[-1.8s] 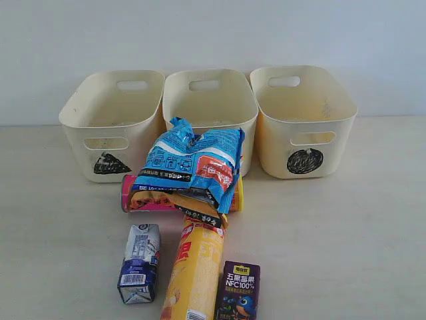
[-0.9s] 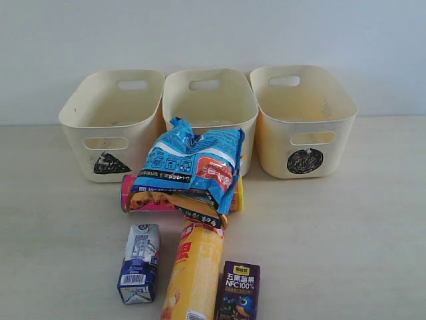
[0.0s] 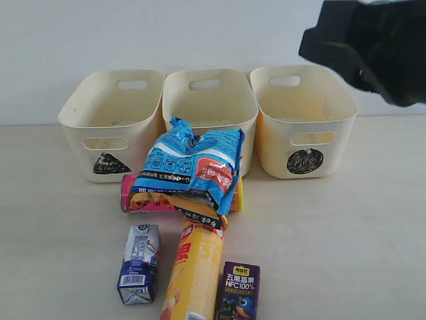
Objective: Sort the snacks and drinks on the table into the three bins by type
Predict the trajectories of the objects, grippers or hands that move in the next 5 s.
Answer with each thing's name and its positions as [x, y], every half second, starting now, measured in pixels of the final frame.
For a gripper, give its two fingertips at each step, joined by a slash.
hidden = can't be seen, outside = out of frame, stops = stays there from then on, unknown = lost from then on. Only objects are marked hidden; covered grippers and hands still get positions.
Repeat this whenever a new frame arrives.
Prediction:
blue noodle packet: [191, 165] [191, 165] [191, 165] [190, 166] [185, 166] [194, 146] [233, 108] [284, 68] [320, 41] [308, 84] [298, 119]
robot's right gripper: [306, 48]/[306, 48] [302, 175]/[302, 175] [259, 154]/[267, 161] [227, 144]/[251, 172] [203, 153]/[228, 177] [215, 154]/[220, 159] [224, 104]/[229, 109] [323, 54]/[327, 60] [337, 39]/[342, 43] [321, 75]/[326, 79] [314, 61]/[341, 79]

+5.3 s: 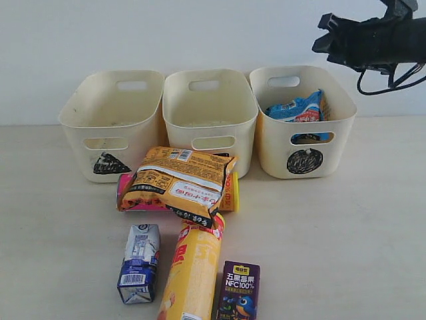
orange noodle packet: [178, 183] [178, 183] [178, 183] [178, 183] [178, 183] [178, 183] [178, 179] [177, 177] [174, 159] [173, 127] [285, 35]
pink chips can: [178, 192] [178, 192] [178, 192] [178, 192] [178, 192] [178, 192] [179, 190] [179, 189] [178, 194] [176, 203] [176, 203]
robot's right gripper: [313, 45]/[325, 54] [275, 49]/[275, 49] [272, 144]/[272, 144] [212, 184]/[228, 195] [202, 170]/[227, 201] [195, 176]/[221, 204] [177, 170]/[202, 198] [180, 177]/[190, 190] [172, 155]/[183, 167] [175, 131]/[188, 136] [281, 35]/[298, 33]

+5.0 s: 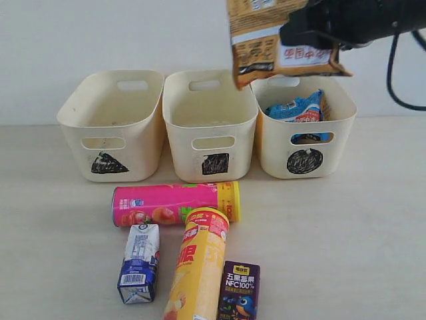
orange noodle packet: [285, 35] [348, 27] [320, 45] [304, 69] [302, 82] [301, 94] [300, 105] stops
robot's right gripper: [281, 35]/[298, 33] [340, 23]/[361, 19] [312, 54]/[329, 52] [297, 74]/[312, 74] [298, 48]/[317, 47] [303, 51]/[303, 50] [278, 162]/[279, 161] [268, 295]/[287, 247] [243, 316]/[254, 251] outside/[248, 268] outside/[242, 269]

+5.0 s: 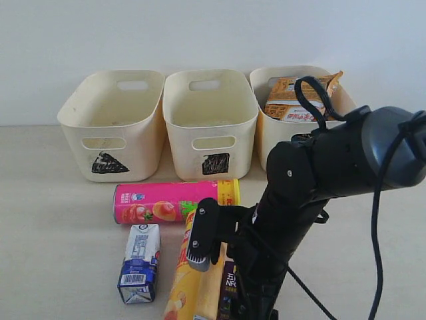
purple juice carton: [239, 293] [240, 292] [286, 217] [248, 33] [218, 81] [223, 93] [222, 98] [219, 116] [216, 143] stops
yellow chips can: [198, 267] [198, 266] [211, 267] [241, 268] [248, 268] [230, 268] [218, 267] [221, 267] [235, 268] [238, 268] [228, 268]
robot's right gripper: outside/[242, 269] outside/[242, 276] [292, 249]/[288, 192] [241, 48]/[285, 16] [206, 90]/[244, 73] [209, 98]/[246, 91] [208, 106]/[244, 99] [207, 107]/[244, 100] [203, 106]/[250, 99] [236, 96]/[237, 96] [297, 104]/[299, 104]

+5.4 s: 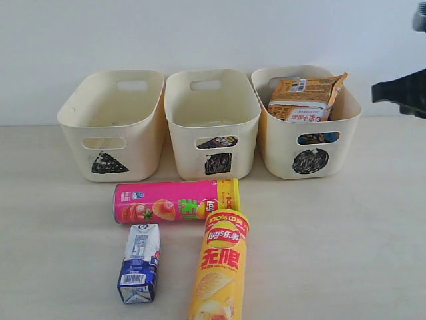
yellow chips can: [220, 267] [225, 267] [235, 268] [230, 267] [223, 267] [227, 267] [231, 267] [234, 268] [231, 268] stops
robot's right gripper: [403, 109]/[405, 109] outside outside outside outside outside outside outside stops

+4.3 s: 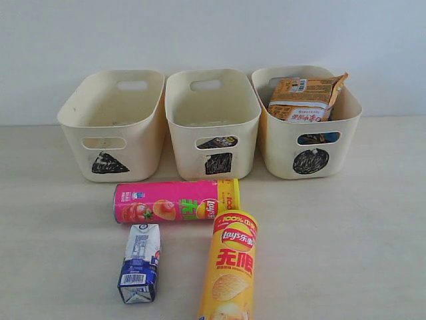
robot's left gripper: outside outside outside outside outside [91, 137]/[93, 137] [237, 206]/[240, 207] [234, 249]/[294, 256] [196, 245]/[259, 248] [212, 268]/[271, 271] [219, 268]/[264, 269]

